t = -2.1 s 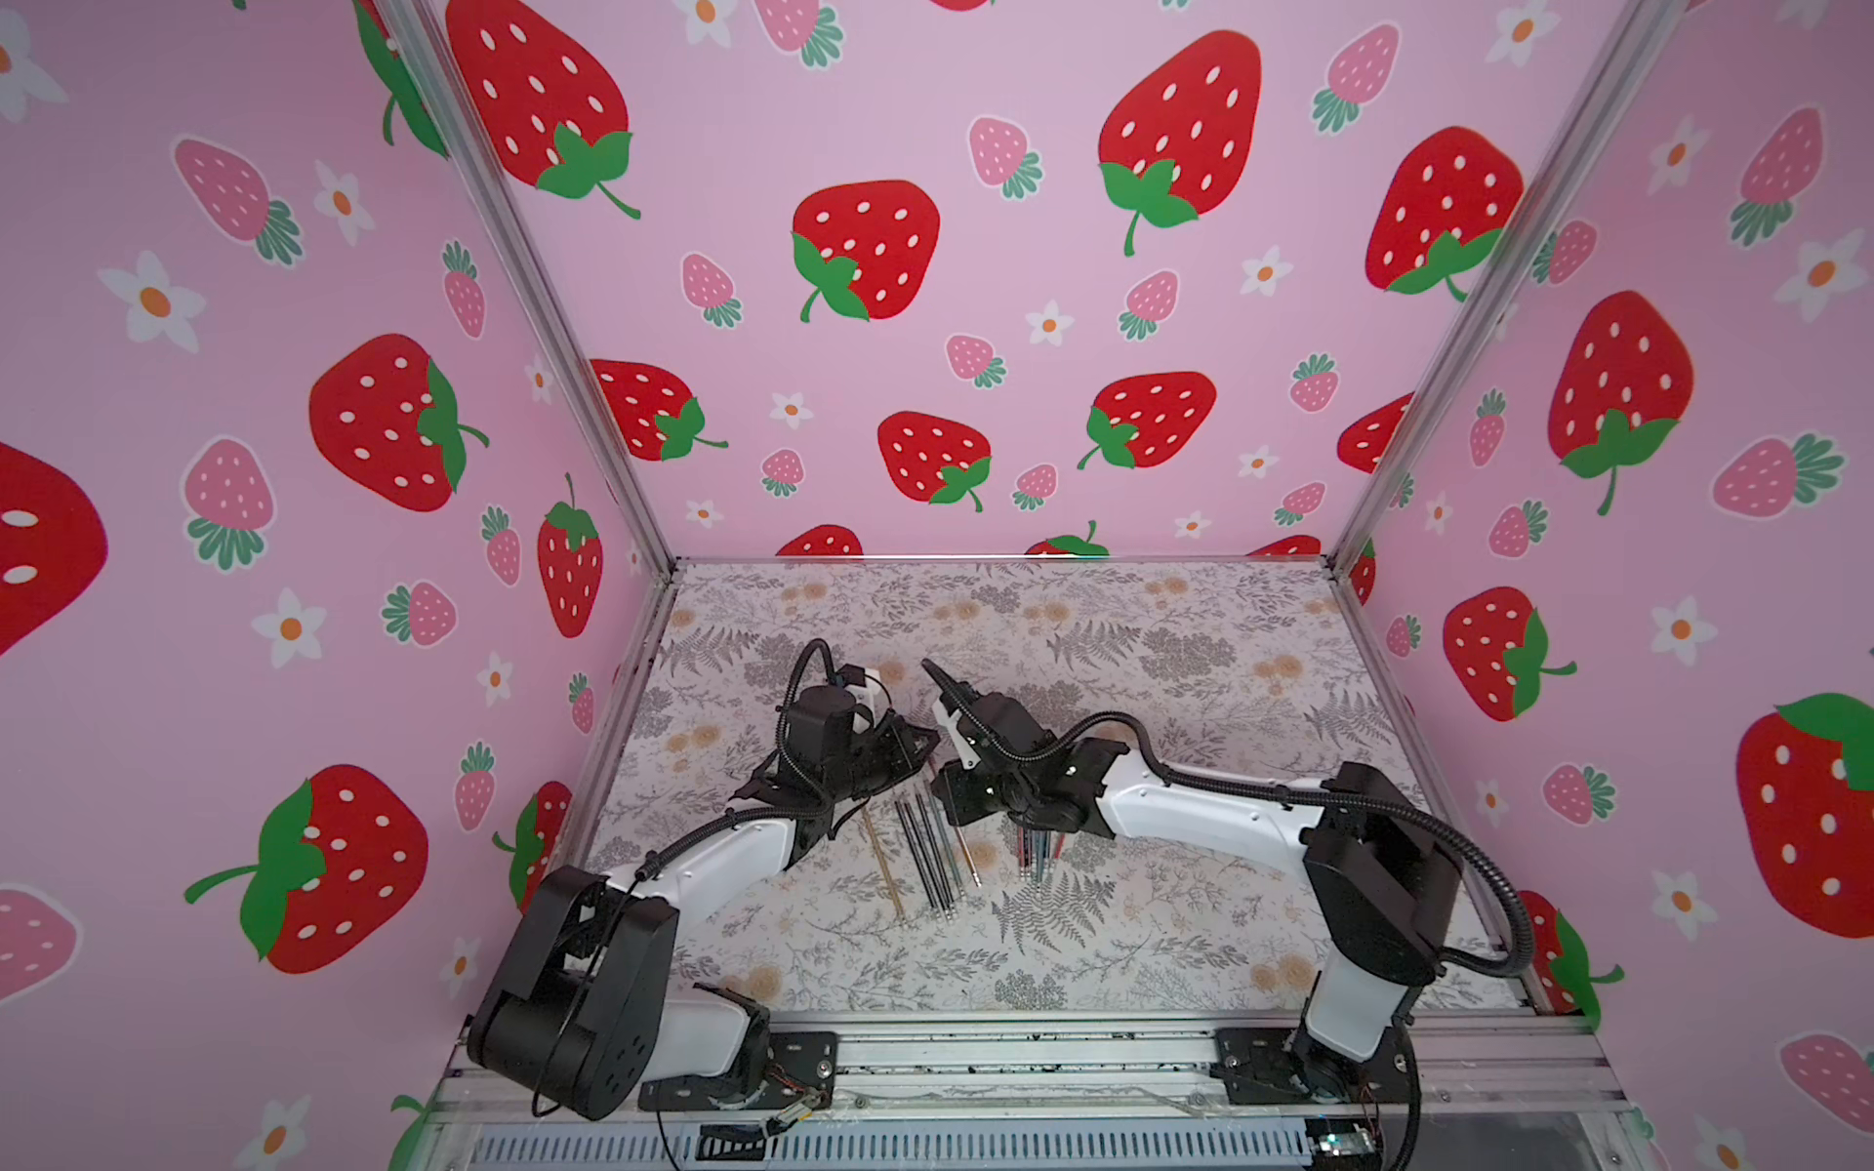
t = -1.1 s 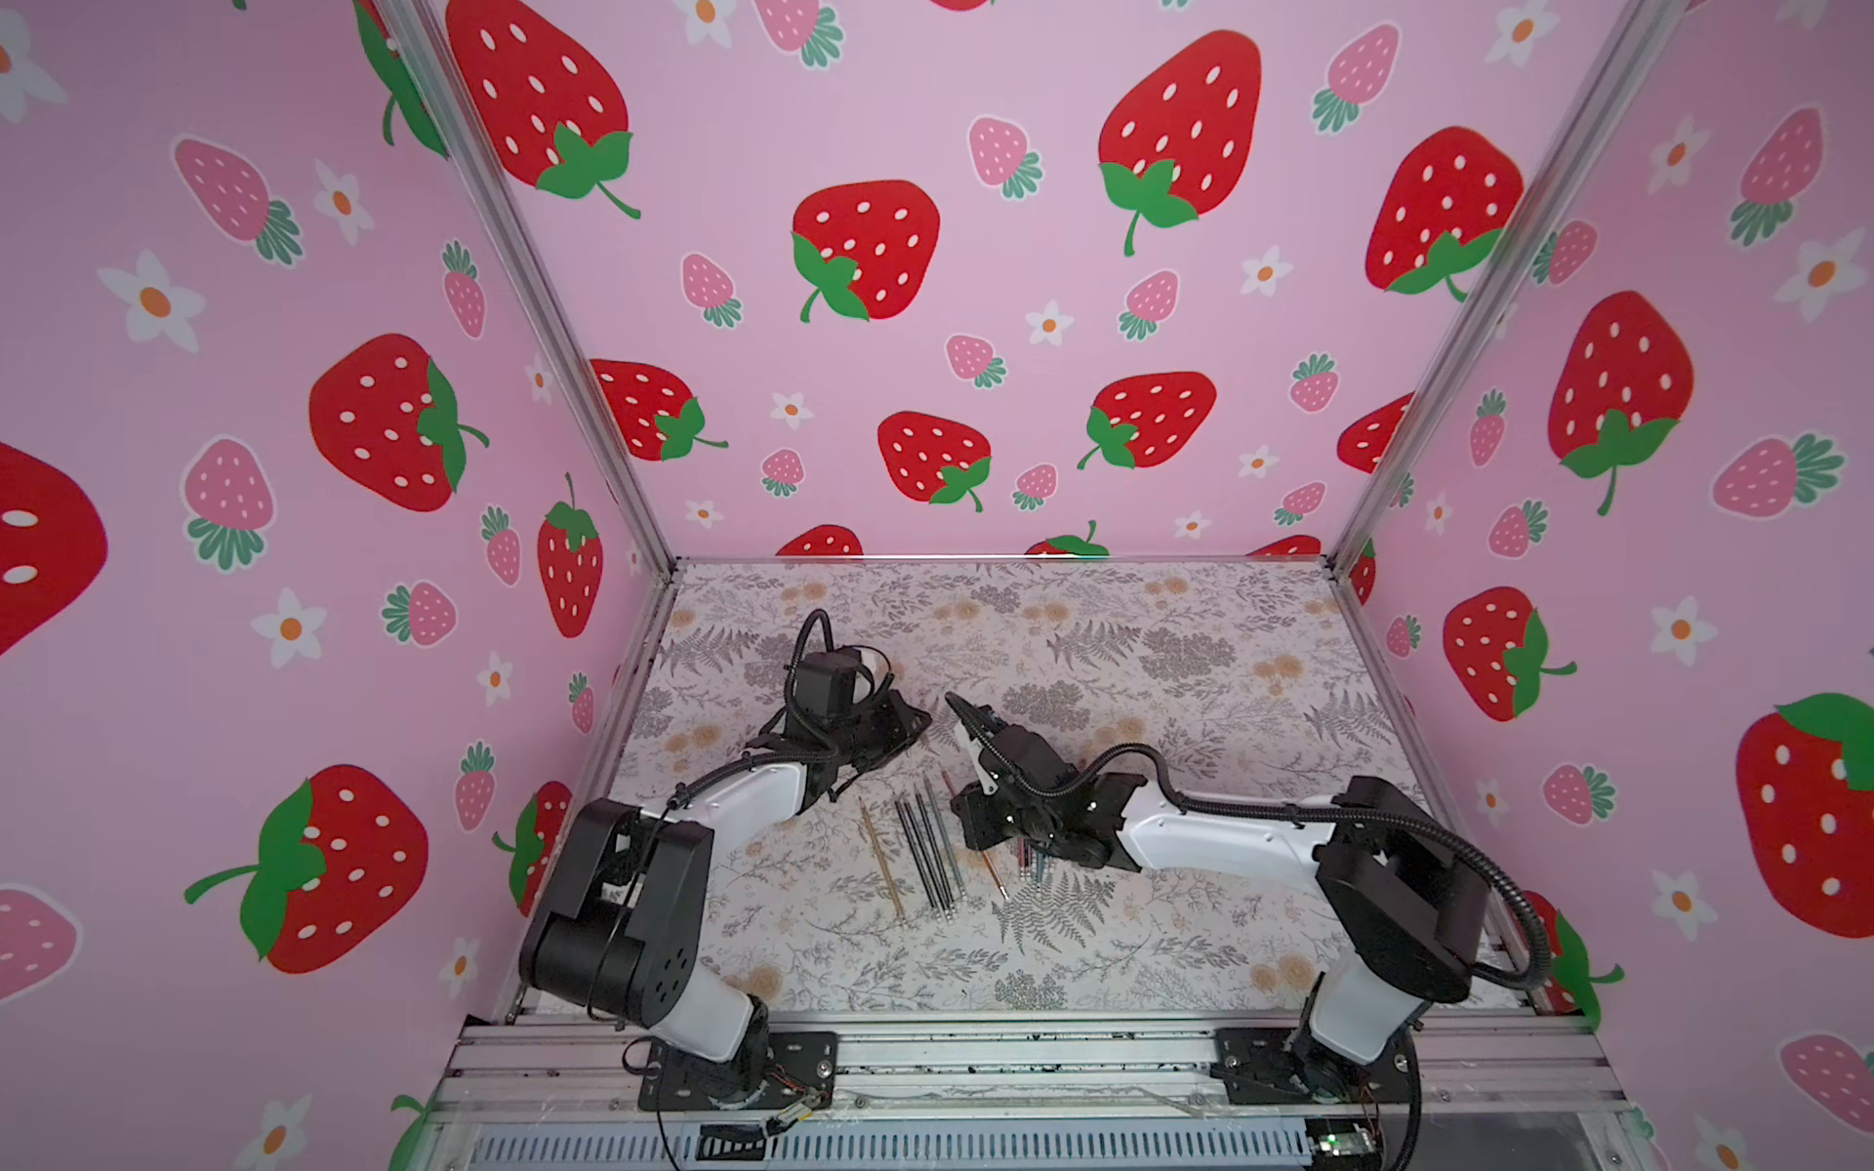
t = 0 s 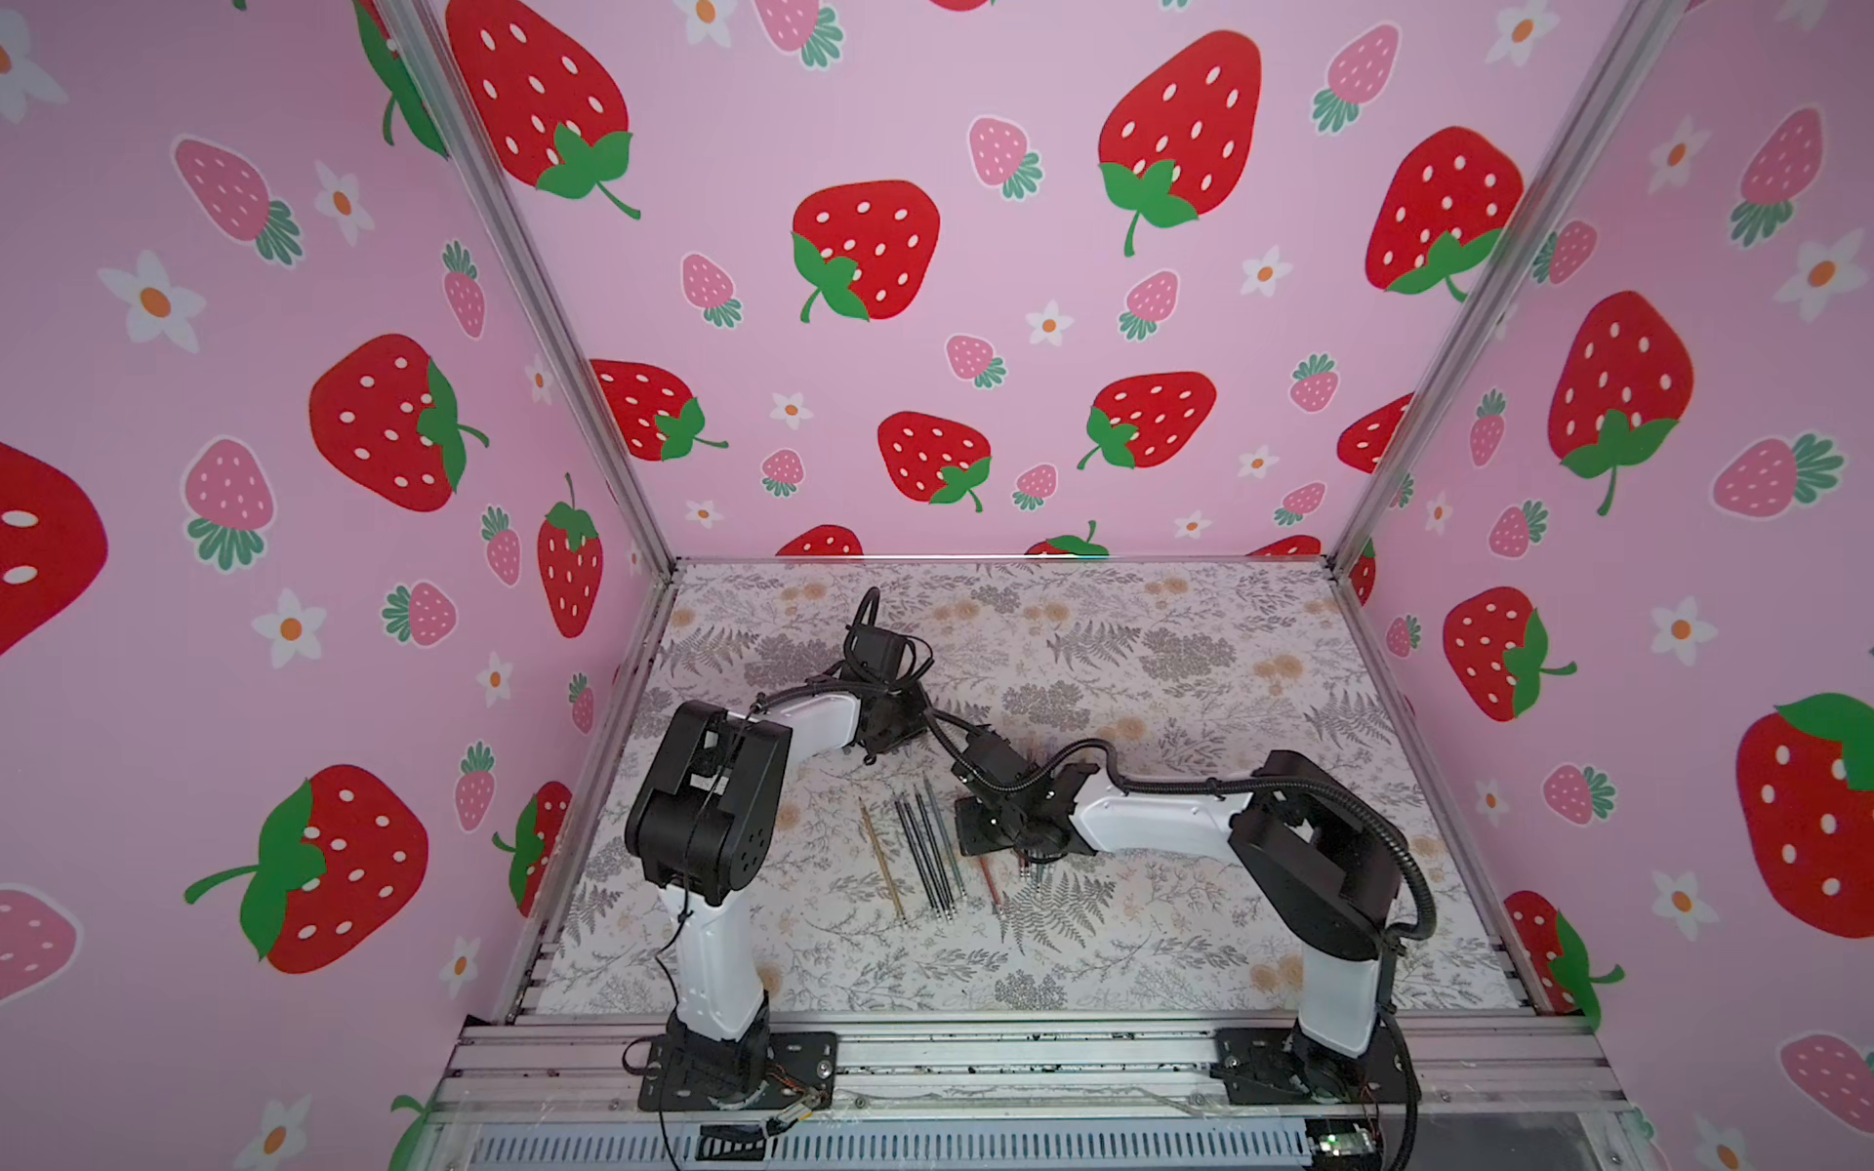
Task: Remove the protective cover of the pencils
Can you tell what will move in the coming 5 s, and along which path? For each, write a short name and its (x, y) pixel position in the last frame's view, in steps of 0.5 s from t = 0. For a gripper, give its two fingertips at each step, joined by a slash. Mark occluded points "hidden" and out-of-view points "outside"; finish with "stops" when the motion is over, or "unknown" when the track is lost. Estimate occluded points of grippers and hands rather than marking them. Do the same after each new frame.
robot's left gripper: (924, 718)/(928, 716) (922, 718)/(927, 716) (919, 718)/(925, 715) (916, 718)/(928, 713) (914, 715)/(927, 709) (912, 712)/(925, 706) (880, 714)/(898, 704) (830, 728)/(854, 712) (836, 728)/(860, 712) (872, 729)/(895, 712) (915, 740)/(939, 725)
robot's right gripper: (965, 827)/(969, 826) (958, 828)/(970, 826) (969, 800)/(991, 796) (1005, 815)/(1020, 813) (1011, 820)/(1023, 819) (1011, 822)/(1024, 821) (1008, 819)/(1024, 818) (1011, 816)/(1015, 816) (1003, 818)/(1007, 817) (1001, 810)/(1004, 810) (991, 808)/(995, 807)

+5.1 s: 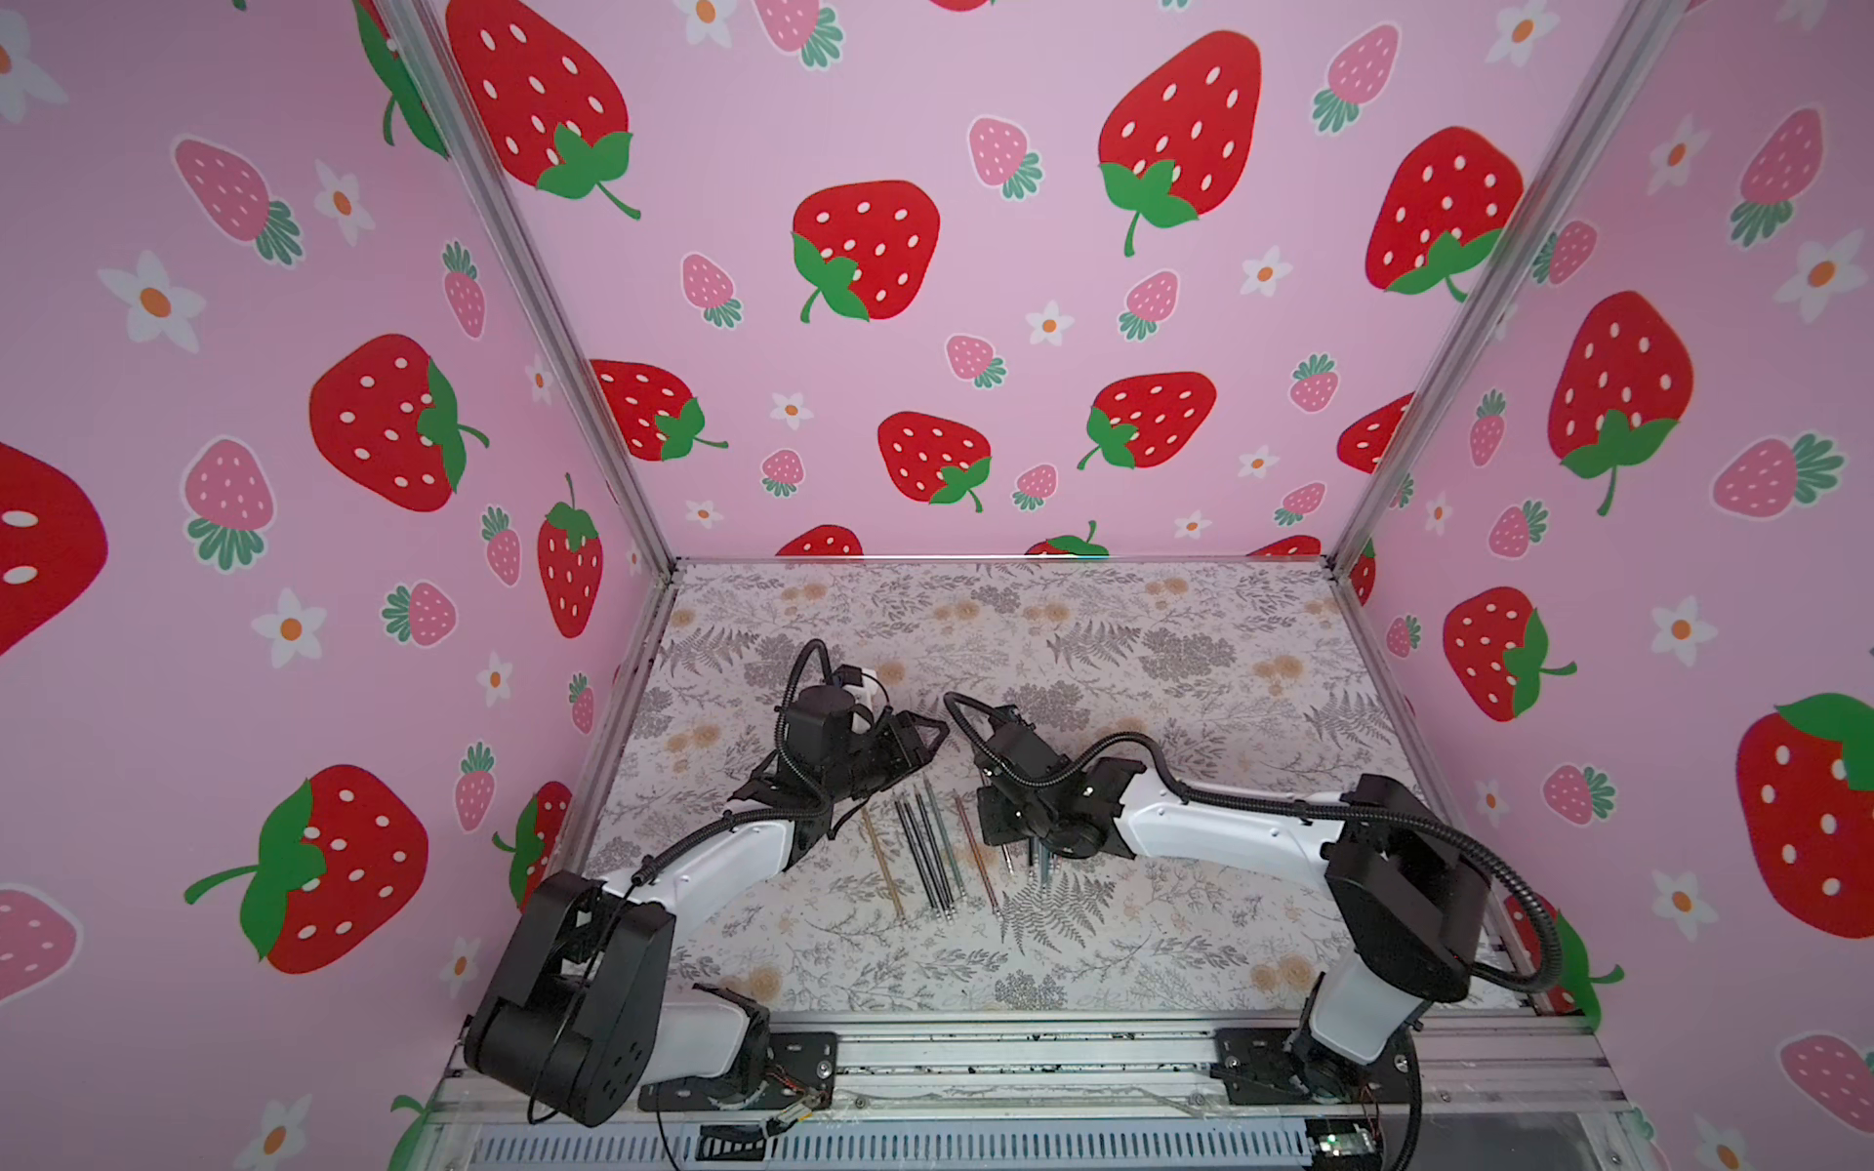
red pencil: (993, 817) (983, 816) (978, 814) (978, 814) (978, 814) (978, 814) (985, 833) (991, 852) (992, 862) (984, 857) (978, 852)
robot's left gripper: (921, 742)/(945, 726) (943, 737)/(966, 724) (960, 733)/(969, 728) (963, 730)/(967, 728) (964, 725)/(968, 722) (965, 725)/(968, 722) (964, 729)/(968, 726) (941, 708)/(945, 705) stops
robot's right gripper: (989, 808)/(992, 807) (979, 810)/(982, 809) (974, 812)/(977, 811) (974, 812)/(977, 811) (955, 816)/(980, 808) (967, 813)/(972, 811) (969, 820)/(974, 818) (975, 857)/(980, 855) stops

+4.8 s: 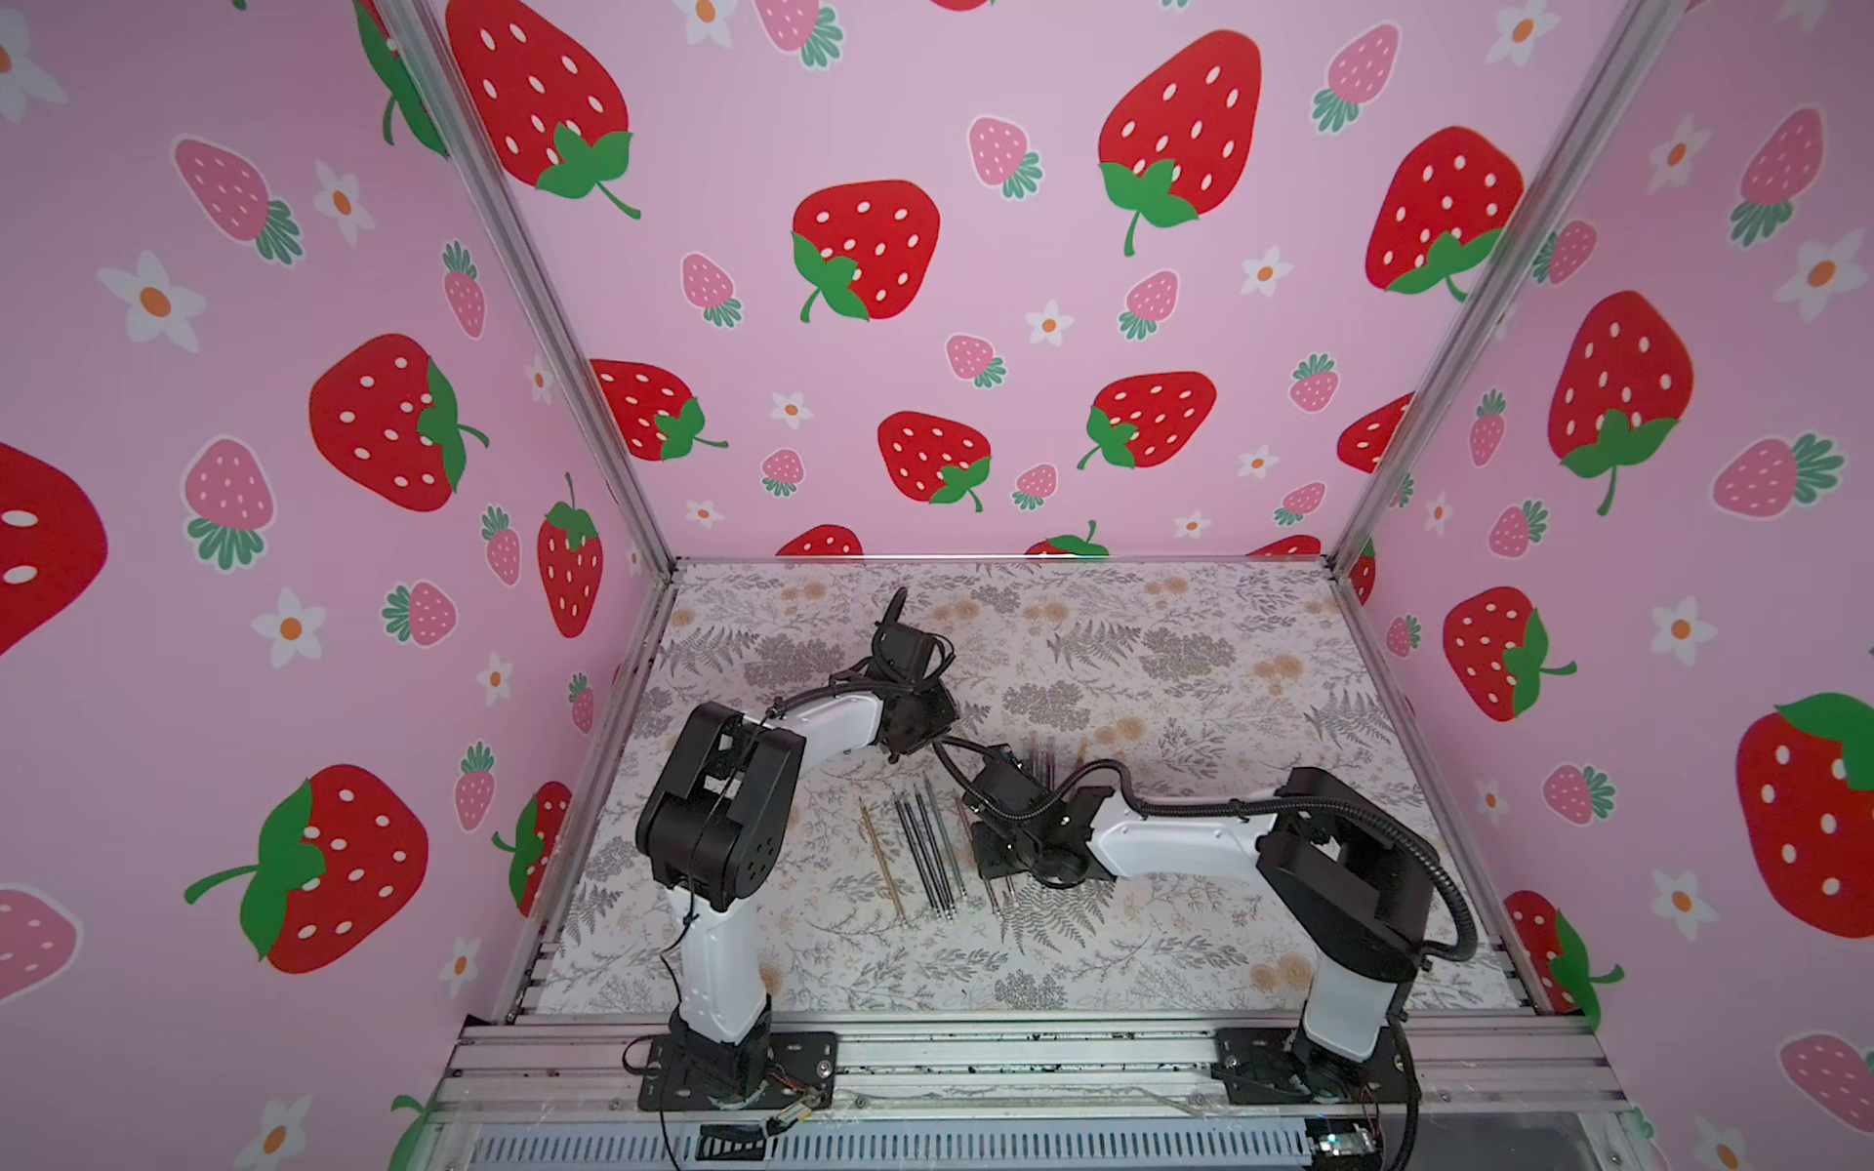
robot's left gripper: (945, 719)/(949, 716) (942, 723)/(948, 720) (937, 727)/(948, 721) (937, 726)/(950, 719) (935, 710)/(949, 702) (927, 713)/(941, 705) (922, 713)/(936, 705) (899, 724)/(914, 714) (858, 724)/(878, 709) stops
robot's right gripper: (985, 848)/(990, 847) (982, 848)/(993, 846) (990, 845)/(1003, 842) (1023, 819)/(1038, 816) (1024, 818)/(1039, 816) (1021, 820)/(1035, 818) (1020, 822)/(1034, 820) (1010, 816)/(1030, 814) (1010, 812)/(1018, 811) stops

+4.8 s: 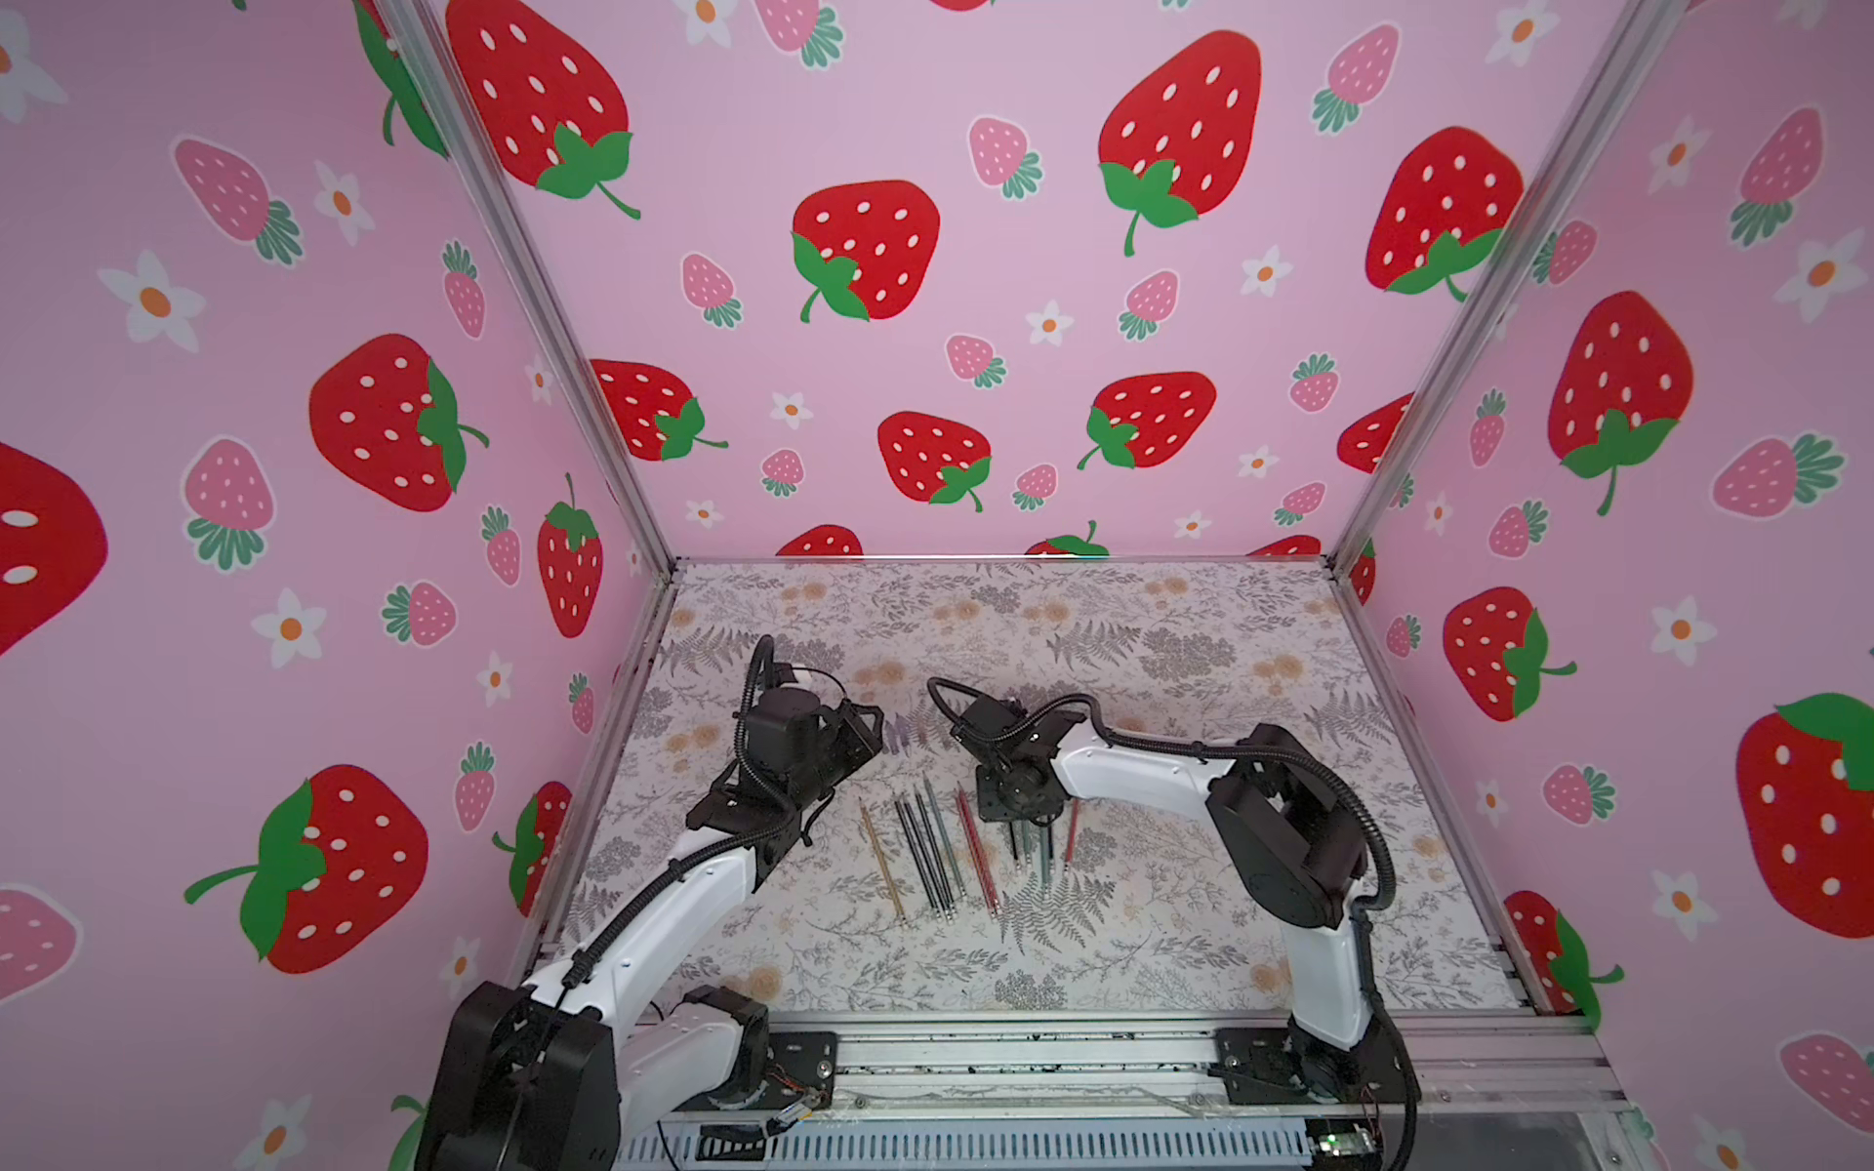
robot's left gripper: (859, 724)/(878, 709) (870, 720)/(893, 706) (886, 718)/(907, 706) (921, 739)/(942, 727) (945, 739)/(968, 727) (958, 737)/(971, 730) stops

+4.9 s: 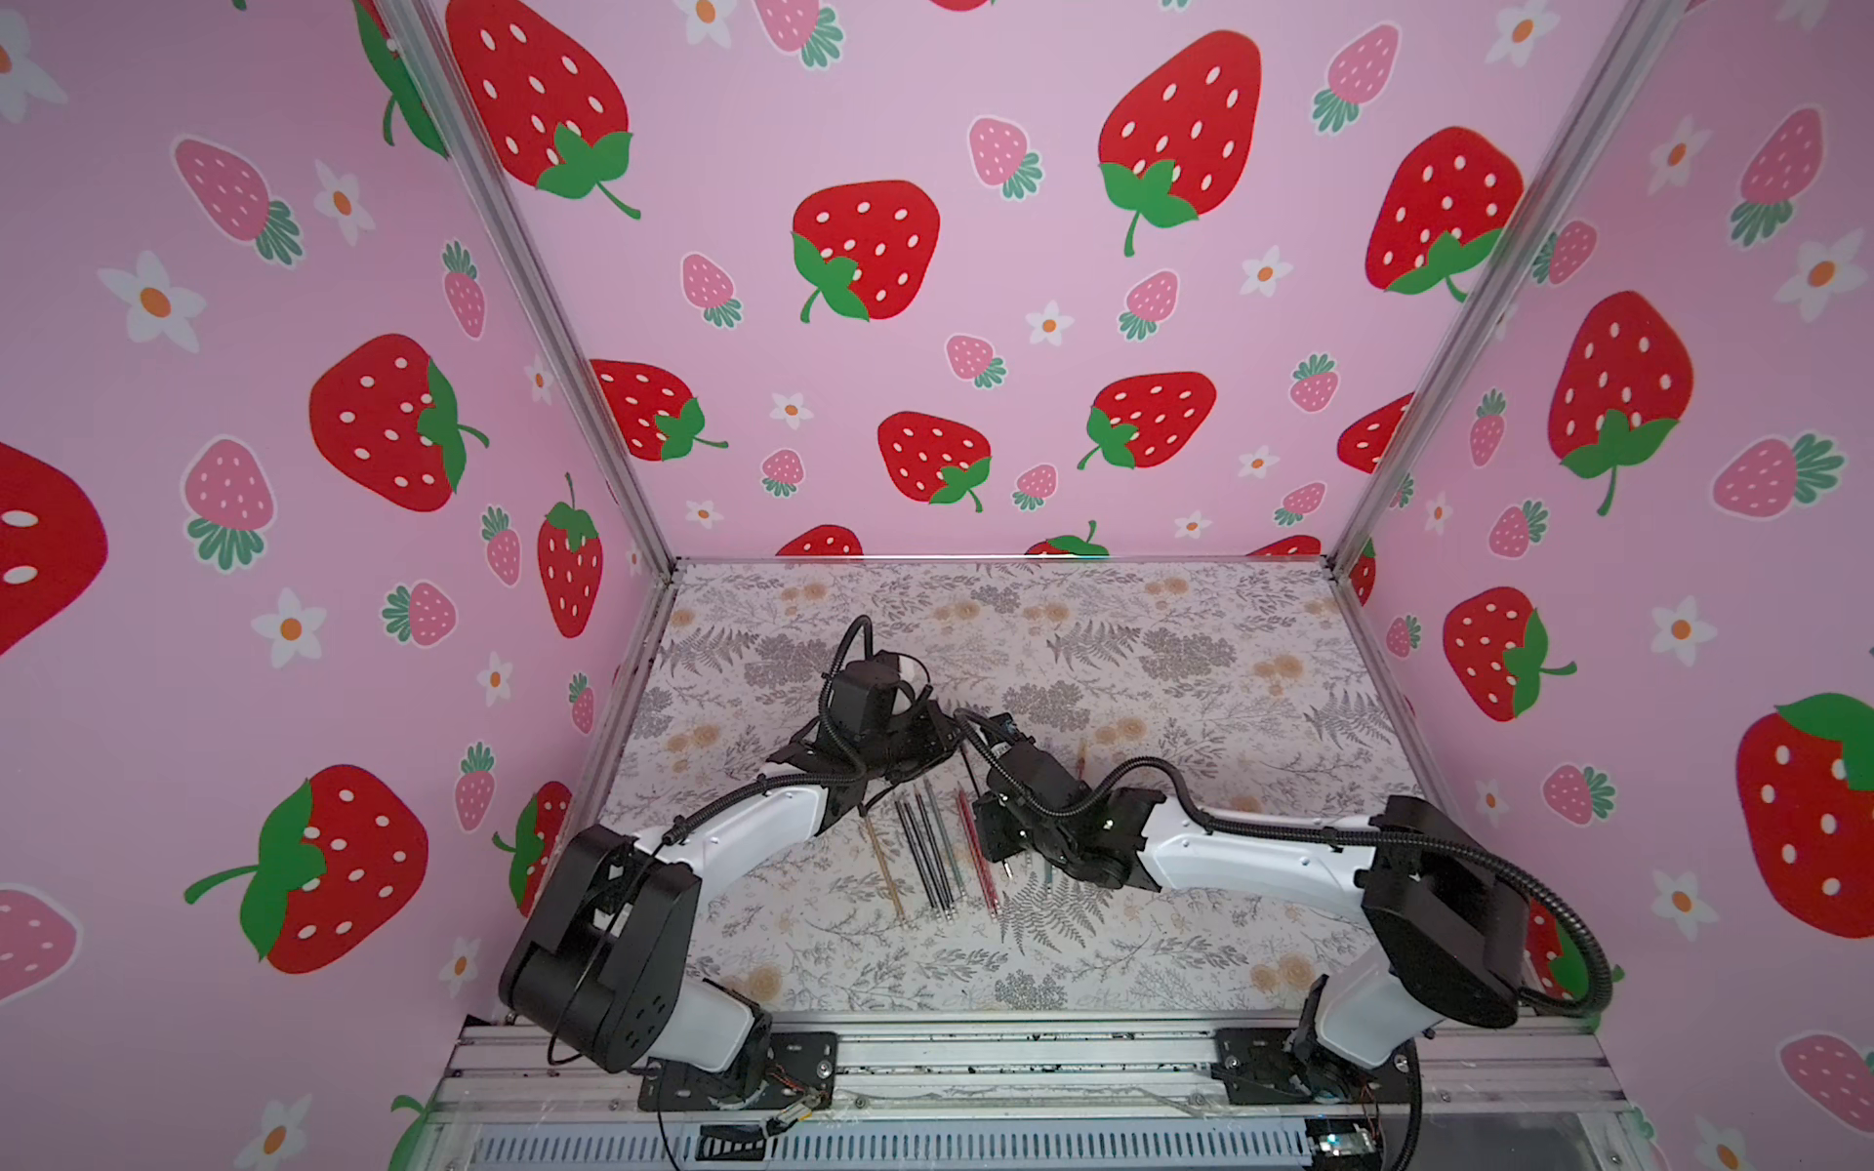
robot's left gripper: (960, 726)/(964, 724) (938, 691)/(942, 688) (968, 695)/(973, 692) (959, 716)/(963, 713) (956, 714)/(960, 711) (956, 713)/(962, 711) (952, 719)/(963, 715) (950, 719)/(964, 714) (945, 694)/(962, 688) (903, 711)/(924, 701) (858, 725)/(882, 712)
robot's right gripper: (974, 812)/(978, 811) (983, 832)/(987, 830) (995, 843)/(999, 842) (992, 845)/(996, 844) (984, 844)/(999, 840) (1006, 811)/(1020, 809) (1021, 819)/(1034, 818) (1011, 815)/(1029, 814) stops

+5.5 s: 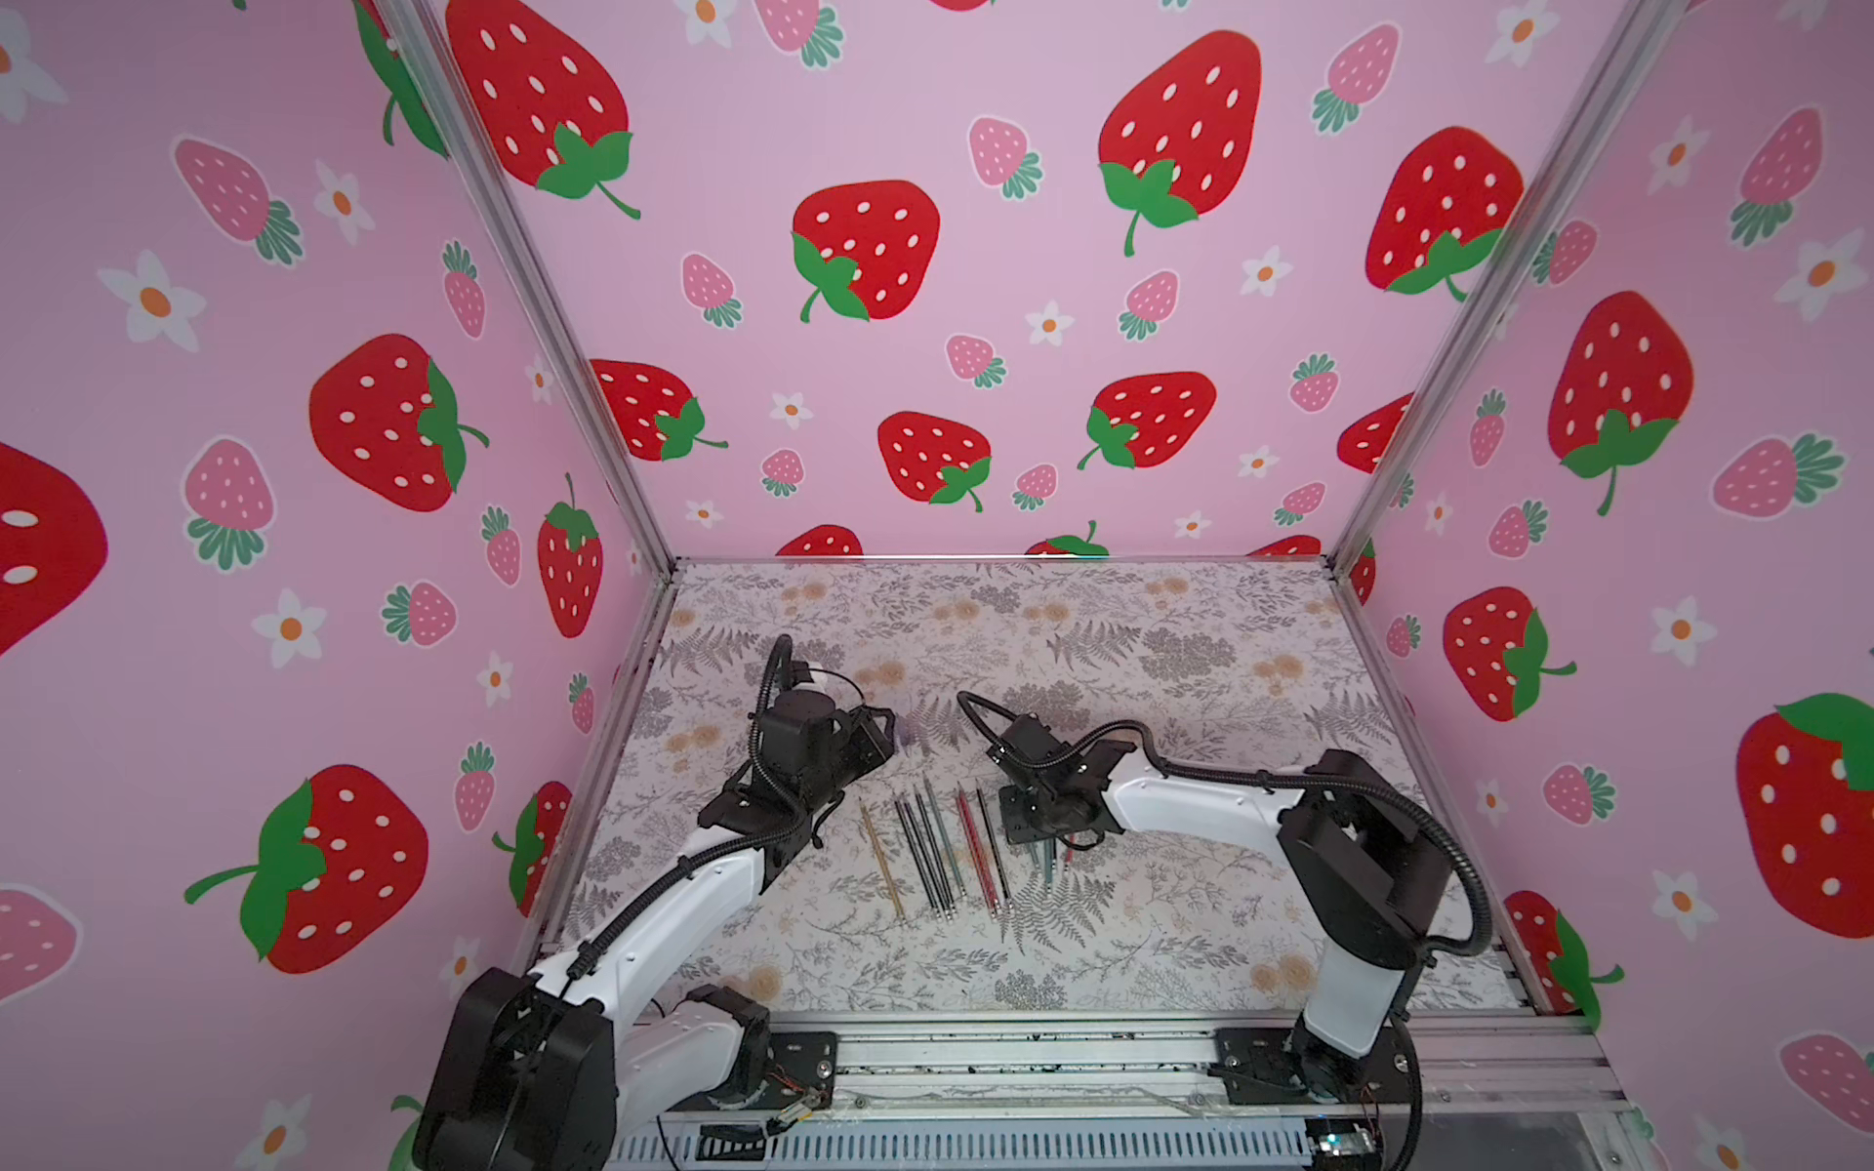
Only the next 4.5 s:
robot's left gripper: (868, 724)/(889, 711) (892, 732)/(918, 716) (927, 732)/(955, 716) (960, 738)/(981, 726) (969, 727)/(983, 720) (971, 724)/(977, 720) (974, 721)/(975, 721) (975, 717)/(978, 716) (942, 706)/(955, 698) (925, 710)/(938, 702)

